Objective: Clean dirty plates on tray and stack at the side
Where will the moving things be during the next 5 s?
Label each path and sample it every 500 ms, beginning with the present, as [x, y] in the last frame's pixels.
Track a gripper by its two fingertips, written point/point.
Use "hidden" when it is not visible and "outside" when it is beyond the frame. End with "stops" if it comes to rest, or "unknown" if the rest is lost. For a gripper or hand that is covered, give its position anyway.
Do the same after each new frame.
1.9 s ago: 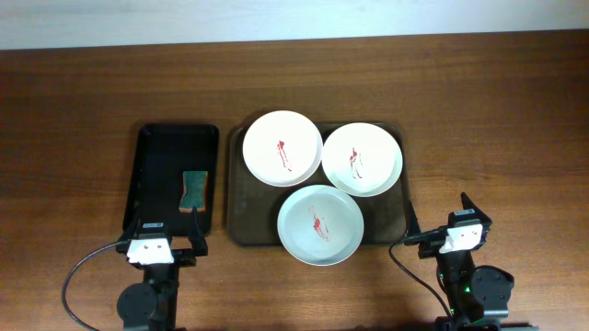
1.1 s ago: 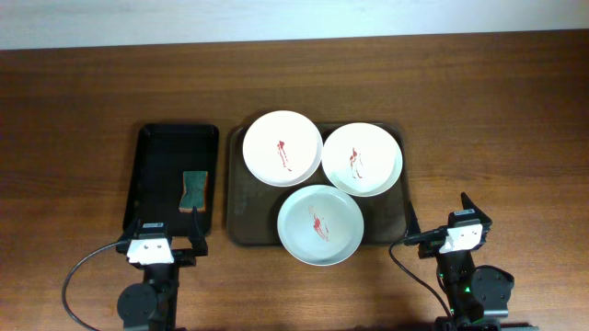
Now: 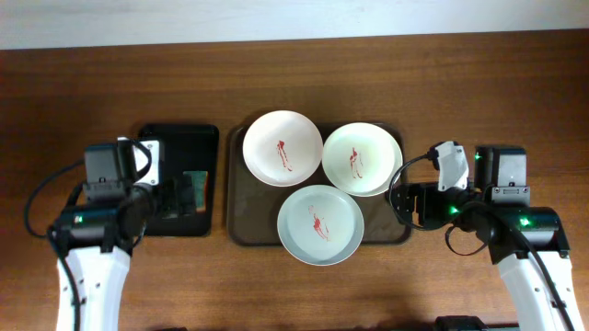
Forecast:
green and orange sponge: [193, 191] [193, 191] [173, 190] [162, 192] [181, 197] [187, 197] [187, 197] [187, 196] [187, 190] [192, 187] [216, 199]
robot's left gripper: [144, 191]/[193, 187] [176, 178]/[202, 178] [197, 195]/[197, 195] [162, 190]/[162, 190] [188, 195]/[188, 195] [190, 197]/[193, 197] [189, 197]/[193, 197] [189, 197]/[192, 197] [183, 180]/[184, 180] [200, 186]/[200, 186] [224, 199]/[224, 199]
robot's right gripper: [386, 196]/[425, 191] [381, 197]/[418, 193] [381, 197]/[418, 192] [381, 197]/[418, 192] [381, 197]/[418, 193] [361, 222]/[388, 219] [352, 230]/[364, 229] [354, 221]/[354, 221] stops

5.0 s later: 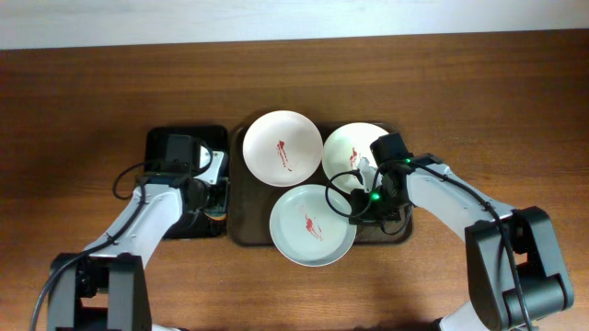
green and orange sponge: [216, 199] [205, 167] [191, 143] [192, 147] [201, 182] [228, 192] [290, 213] [317, 229] [331, 221] [314, 218] [220, 189]
robot's left gripper: [224, 199]/[224, 199] [209, 171]/[209, 171] [194, 143]/[194, 143] [194, 142]/[194, 142] [202, 188]/[202, 188] [232, 184]/[232, 184] [316, 203]/[316, 203] [320, 227]/[320, 227] [334, 223]/[334, 223] [328, 226]/[328, 226] [204, 184]/[204, 184]

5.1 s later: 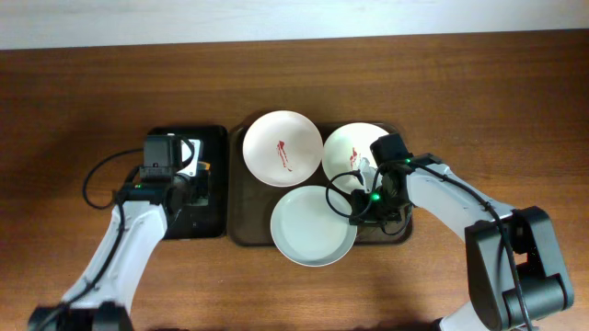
pale blue plate: [314, 226] [314, 226] [315, 214] [318, 184] [322, 155] [391, 127] [451, 158] stops
pale pink plate: [283, 148] [283, 148] [283, 148] [283, 148] [283, 148] [283, 148] [283, 148] [283, 148] [280, 150] [288, 188] [276, 198]
robot's left gripper: [198, 183]/[198, 183] [192, 181]/[215, 184] [194, 196]/[209, 198] [179, 194]/[221, 195] [180, 194]/[222, 194] [180, 193]/[222, 194] [180, 193]/[222, 194] [180, 193]/[222, 194] [180, 194]/[222, 194] [180, 194]/[222, 194] [187, 177]/[218, 177]
robot's right gripper: [351, 223]/[353, 223] [351, 223]/[353, 223] [351, 224]/[353, 224] [370, 194]/[370, 194] [350, 148]/[350, 148] [450, 139]/[450, 139] [470, 160]/[484, 172] [321, 119]/[349, 106] [302, 139]/[318, 133] [323, 185]/[324, 185] [313, 198]/[313, 198]

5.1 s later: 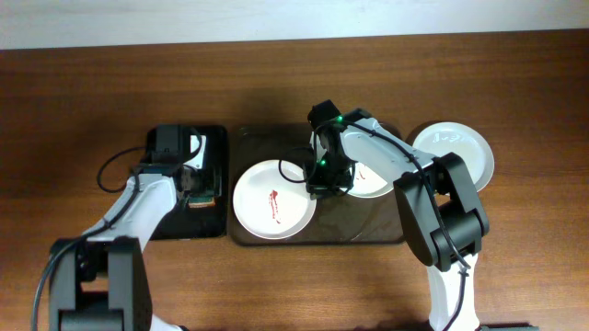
green and orange sponge: [202, 187] [203, 188] [197, 165] [187, 145] [191, 163] [209, 190] [274, 194] [277, 203] [269, 198] [276, 205] [251, 203]
robot's left gripper: [190, 182]/[219, 182] [193, 189]/[216, 189] [198, 165]/[198, 165] [184, 141]/[184, 141] [185, 143]/[185, 143] [203, 189]/[203, 189] [283, 199]/[283, 199] [266, 196]/[266, 196] [265, 196]/[265, 196] [276, 207]/[276, 207] [232, 180]/[232, 180]

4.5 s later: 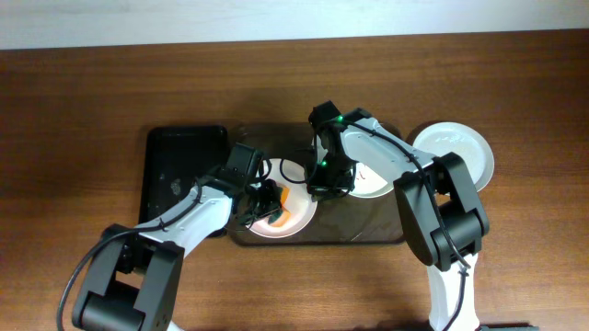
green and orange sponge: [277, 206] [249, 203] [220, 200] [205, 192] [204, 193] stops
pale pink plate: [276, 198] [276, 198] [276, 198] [276, 199] [287, 186] [298, 160] [346, 132] [404, 124] [443, 136] stops
pale green plate: [364, 161] [364, 161] [364, 161] [364, 161] [364, 161] [364, 161] [364, 161] [364, 161] [364, 161] [336, 174] [307, 178]
robot's left gripper: [276, 207]/[276, 207] [224, 177]/[224, 177] [189, 190]/[218, 192] [189, 199]/[216, 200] [179, 194]/[219, 196] [178, 194]/[220, 196] [178, 194]/[220, 196] [178, 194]/[221, 196] [178, 194]/[221, 196] [178, 194]/[221, 196] [198, 190]/[210, 191]
robot's right gripper: [315, 201]/[315, 201] [315, 201]/[315, 201] [315, 201]/[315, 201] [315, 201]/[315, 201] [318, 195]/[318, 195] [332, 155]/[332, 155] [356, 139]/[356, 139] [501, 158]/[501, 158] [409, 170]/[427, 177] [369, 185]/[369, 185] [344, 188]/[344, 188]

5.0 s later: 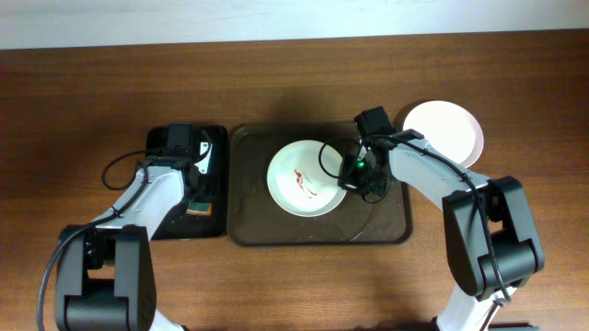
green and orange sponge: [201, 195] [195, 168] [188, 141] [193, 152] [245, 174] [303, 170] [289, 174] [272, 172] [245, 177] [202, 195] [202, 195]
pale green plate: [307, 178] [308, 177] [308, 175] [308, 175] [309, 176] [310, 178] [310, 179] [310, 179] [311, 180] [312, 180] [336, 159]
robot's left gripper: [198, 190]/[210, 191] [204, 177]/[204, 177] [189, 134]/[189, 134] [188, 134]/[188, 134] [238, 157]/[238, 157] [323, 180]/[323, 180] [282, 162]/[282, 162] [314, 183]/[314, 183] [208, 172]/[208, 172] [188, 186]/[218, 187] [179, 187]/[223, 187]
robot's right gripper: [344, 188]/[344, 188] [345, 181]/[345, 181] [346, 183]/[346, 183] [346, 183]/[346, 183] [347, 184]/[347, 185] [347, 185]/[348, 185] [348, 186]/[348, 186] [348, 186]/[348, 186] [348, 187]/[348, 187] [348, 187]/[350, 188] [371, 174]/[371, 174]

